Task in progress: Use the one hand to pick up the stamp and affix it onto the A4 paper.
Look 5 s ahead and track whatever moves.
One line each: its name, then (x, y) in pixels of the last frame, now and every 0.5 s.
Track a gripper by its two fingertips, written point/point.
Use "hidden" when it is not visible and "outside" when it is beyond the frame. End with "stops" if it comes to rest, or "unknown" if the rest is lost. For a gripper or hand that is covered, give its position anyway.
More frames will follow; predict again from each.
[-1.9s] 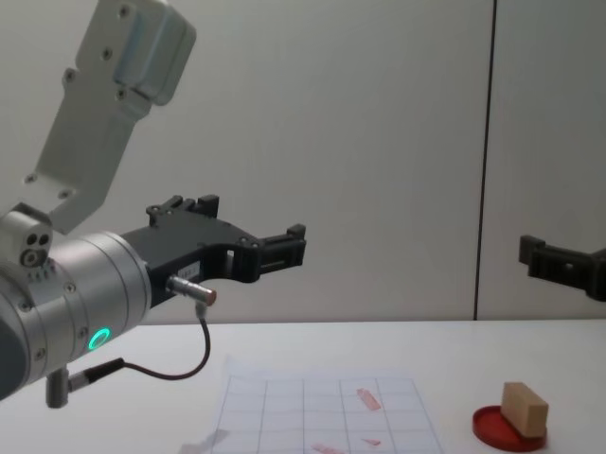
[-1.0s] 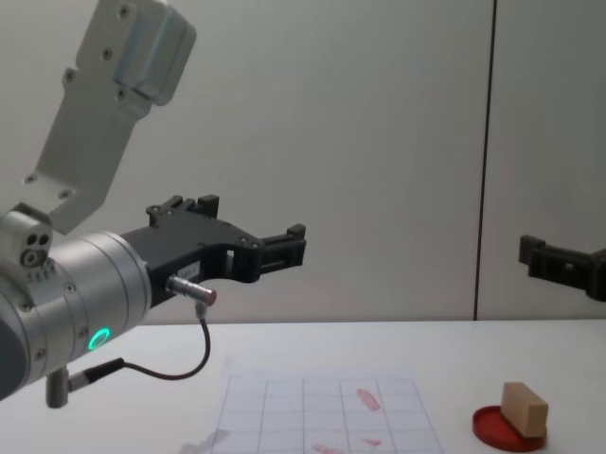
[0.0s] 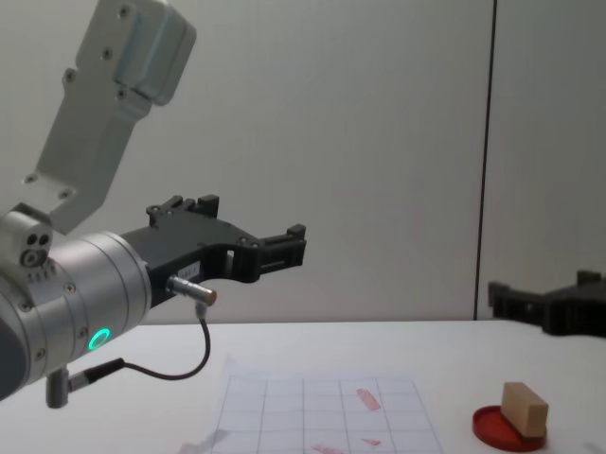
wooden block stamp: (525, 410) (525, 410) (525, 410) (525, 410) (525, 410) (525, 410) (525, 410) (530, 410) (539, 410) stops
round red ink pad: (509, 428) (509, 428) (509, 428) (509, 428) (509, 428) (509, 428) (510, 428) (516, 428) (526, 428) stops
robot's right gripper: (487, 296)/(570, 284) (471, 349)/(553, 338) (472, 369)/(554, 361) (480, 382)/(562, 378) (481, 391)/(564, 390) (483, 398)/(565, 397) (488, 402)/(561, 400) (505, 402)/(544, 402) (516, 402)/(535, 402) stops

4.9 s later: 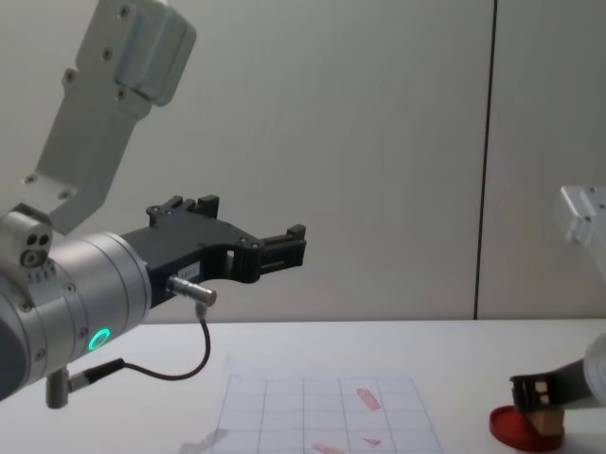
wooden block stamp: (541, 409) (534, 413) (532, 415) (528, 397) (503, 370) (466, 346) (432, 327) (408, 331) (393, 353) (391, 373) (393, 381)
robot's right gripper: (518, 399)/(536, 398) (511, 406)/(529, 405) (509, 415)/(528, 414) (505, 396)/(524, 396) (487, 340)/(505, 340) (440, 320)/(456, 317) (409, 315)/(425, 312) (386, 322)/(402, 321) (373, 346)/(389, 344) (371, 365)/(386, 363) (374, 376)/(390, 374)

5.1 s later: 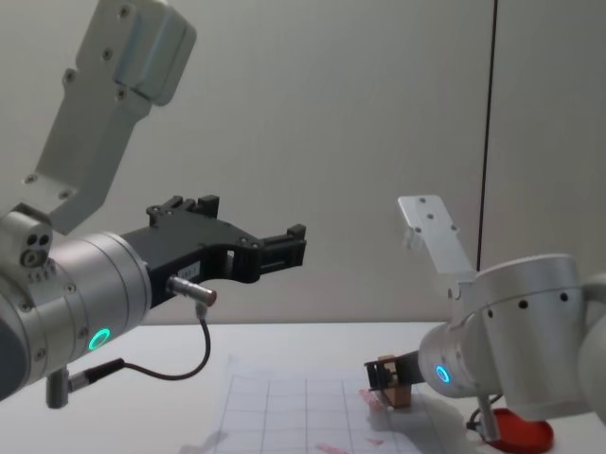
wooden block stamp: (394, 382) (398, 383) (401, 379) (401, 346) (415, 318) (456, 322) (490, 344) (524, 367) (539, 383) (544, 398) (532, 401)
robot's right gripper: (375, 378)/(391, 375) (380, 382)/(396, 379) (383, 378)/(398, 375) (377, 336)/(393, 334) (395, 295)/(410, 295) (435, 313)/(451, 312) (466, 335)/(483, 333) (498, 359)/(515, 357) (515, 375)/(532, 372) (516, 392)/(534, 389) (505, 394)/(523, 390)

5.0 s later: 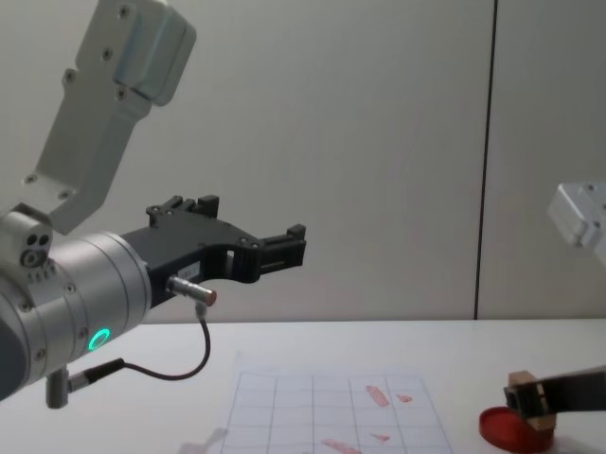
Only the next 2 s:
wooden block stamp: (532, 401) (529, 409) (527, 413) stops
robot's right gripper: (505, 394)/(523, 390) (496, 395)/(521, 389) (476, 399)/(535, 385) (462, 364)/(535, 349) (455, 305)/(529, 293)

